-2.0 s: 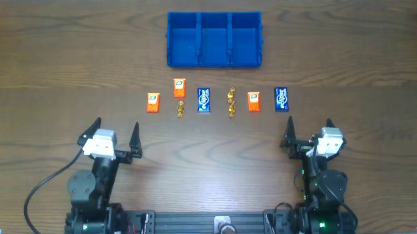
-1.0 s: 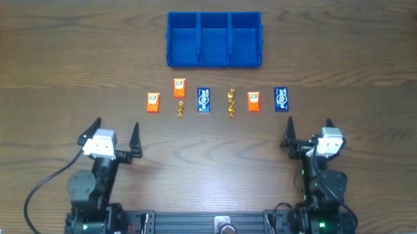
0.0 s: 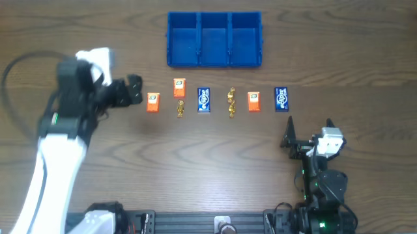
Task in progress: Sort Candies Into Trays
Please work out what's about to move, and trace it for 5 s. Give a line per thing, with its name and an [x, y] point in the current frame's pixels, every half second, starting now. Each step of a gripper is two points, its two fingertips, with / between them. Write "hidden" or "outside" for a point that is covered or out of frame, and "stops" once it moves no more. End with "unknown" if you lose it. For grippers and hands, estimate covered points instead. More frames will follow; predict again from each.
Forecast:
orange Tic Tac pack: [153, 103] [153, 103] [153, 103] [153, 103] [153, 103] hidden [184, 38] hidden hidden hidden hidden
robot's left gripper: [114, 74]/[147, 74] [141, 96]/[169, 95] [145, 96]/[171, 98] [148, 96]/[171, 98] [156, 95]/[162, 95] [189, 5]/[199, 5] [183, 25]/[192, 25] [170, 31]/[200, 30] [168, 60]/[199, 57] [173, 86]/[197, 84] [177, 85]/[196, 84]

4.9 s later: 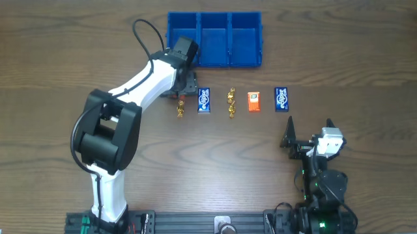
orange Tic Tac pack: [179, 88] [180, 89] hidden hidden hidden [182, 53] [182, 53] [182, 53] [182, 53] hidden [182, 53]
robot's left gripper: [176, 85]/[196, 84] [179, 85]/[194, 85] [186, 80]/[194, 80] [179, 17]/[189, 17] [181, 33]/[190, 33] [183, 34]/[213, 33] [249, 86]/[279, 87] [249, 93]/[275, 94] [255, 96]/[268, 97] [255, 97]/[264, 97] [186, 3]/[198, 1]

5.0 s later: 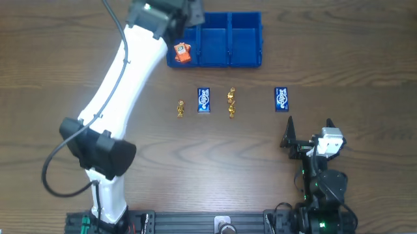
robot's left gripper: [186, 3]/[198, 1] [182, 33]/[192, 32] [183, 34]/[193, 34] [173, 31]/[202, 29] outside [70, 98]/[113, 99] [98, 116]/[133, 119] stops
robot's right gripper: [293, 115]/[328, 118] [293, 115]/[328, 118] [293, 115]/[328, 118] [293, 115]/[328, 118] [293, 115]/[328, 118] [293, 115]/[328, 118] [293, 115]/[328, 118] [293, 115]/[328, 118] [293, 115]/[328, 118] [291, 93]/[328, 94] [276, 87]/[307, 87]

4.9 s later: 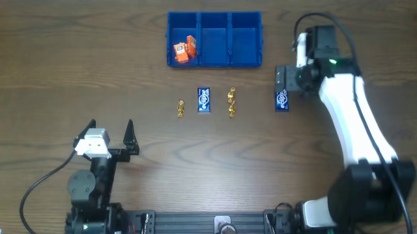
blue Eclipse gum pack: [281, 99] [281, 98] [281, 97] [280, 96] hidden hidden hidden hidden [218, 49] stops
robot's right gripper: [279, 77]/[312, 77] [270, 102]/[298, 102] [278, 101]/[289, 101] [262, 69]/[272, 69] [212, 14]/[224, 14] [210, 33]/[221, 33] [200, 34]/[231, 33] [188, 64]/[221, 60] [190, 102]/[219, 101] [193, 103]/[219, 105] [202, 103]/[209, 103]

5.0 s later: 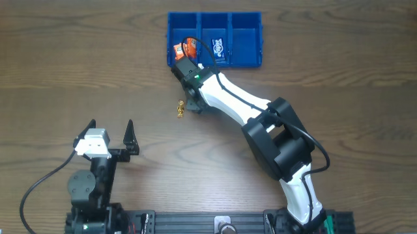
robot's right gripper: [202, 103]/[209, 103] [205, 88]/[213, 88] [221, 9]/[231, 10] [217, 32]/[226, 32] [215, 32]/[224, 32] [205, 32]/[232, 33] [199, 41]/[230, 40] [167, 97]/[196, 93] [166, 105]/[195, 104] [168, 105]/[193, 106] [174, 107]/[188, 107]

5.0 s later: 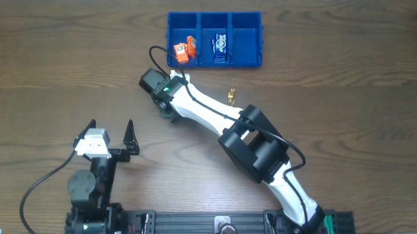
robot's right gripper: [174, 107]/[188, 107] [178, 106]/[182, 106] [215, 46]/[220, 47] [243, 31]/[247, 31] [231, 33]/[259, 36] [234, 61]/[268, 62] [218, 105]/[248, 105] [217, 109]/[246, 112] [217, 105]/[245, 108] [223, 104]/[240, 107] [226, 105]/[236, 107]

